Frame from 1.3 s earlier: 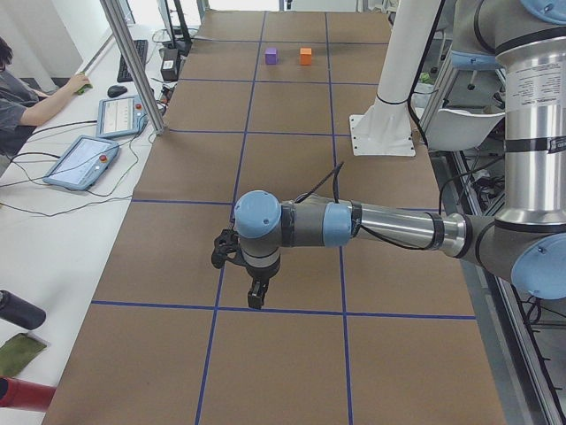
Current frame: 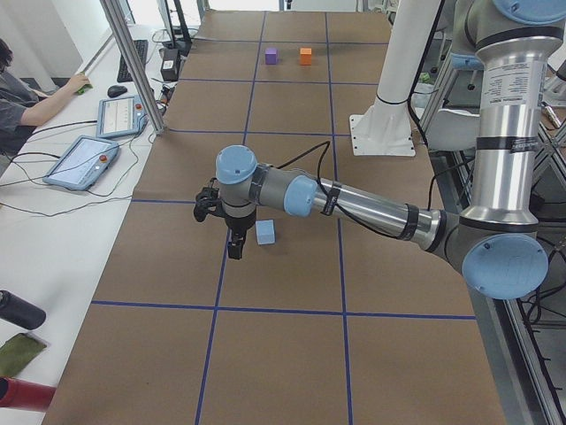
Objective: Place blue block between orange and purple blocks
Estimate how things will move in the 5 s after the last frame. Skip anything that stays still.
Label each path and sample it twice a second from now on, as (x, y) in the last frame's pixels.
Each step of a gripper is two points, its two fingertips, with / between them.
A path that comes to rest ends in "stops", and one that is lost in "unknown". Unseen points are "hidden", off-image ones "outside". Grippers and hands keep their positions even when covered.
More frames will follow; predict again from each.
light blue block: (265, 232) (265, 232) (265, 232) (265, 231) (261, 214) (257, 196) (259, 175) (272, 145) (280, 129) stops
robot's left gripper: (238, 257)/(247, 229) (252, 246)/(256, 221) (266, 242)/(266, 220) (270, 241)/(270, 220) (268, 243)/(269, 224) (264, 226)/(266, 214) (261, 180)/(263, 169) (279, 144)/(279, 134) (285, 134)/(284, 126) (285, 134)/(284, 121) (273, 127)/(276, 113)

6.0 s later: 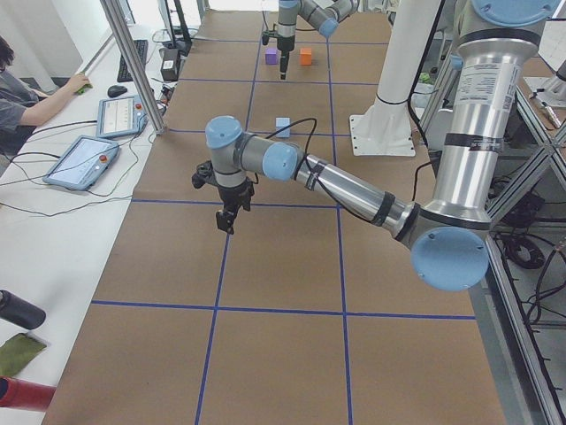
light blue block: (283, 127) (283, 127) (283, 127) (283, 127) (279, 121) (274, 108) (269, 74) (273, 61) (280, 52) (285, 49) (286, 54)
robot's left gripper: (231, 232)/(247, 211) (234, 287)/(252, 259) (237, 290)/(255, 262) (243, 293)/(260, 264) (245, 294)/(261, 265) (256, 304)/(268, 274) (256, 303)/(267, 273) (257, 300)/(268, 270) (257, 296)/(267, 265) stops
robot's right gripper: (282, 79)/(284, 71) (283, 108)/(284, 98) (283, 125)/(284, 113) (285, 133)/(285, 120) (285, 132)/(285, 124) (274, 109)/(275, 102) (271, 71)/(272, 66) (279, 50)/(280, 45) (287, 48)/(288, 44) (288, 57)/(290, 52) (290, 61)/(291, 55)

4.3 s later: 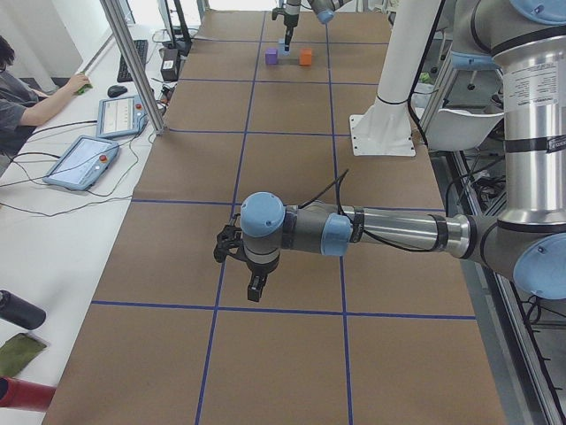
robot's right gripper: (287, 54)/(289, 49) (290, 60)/(291, 55) (290, 59)/(291, 51) (286, 35)/(286, 27) (293, 9)/(291, 1) stops

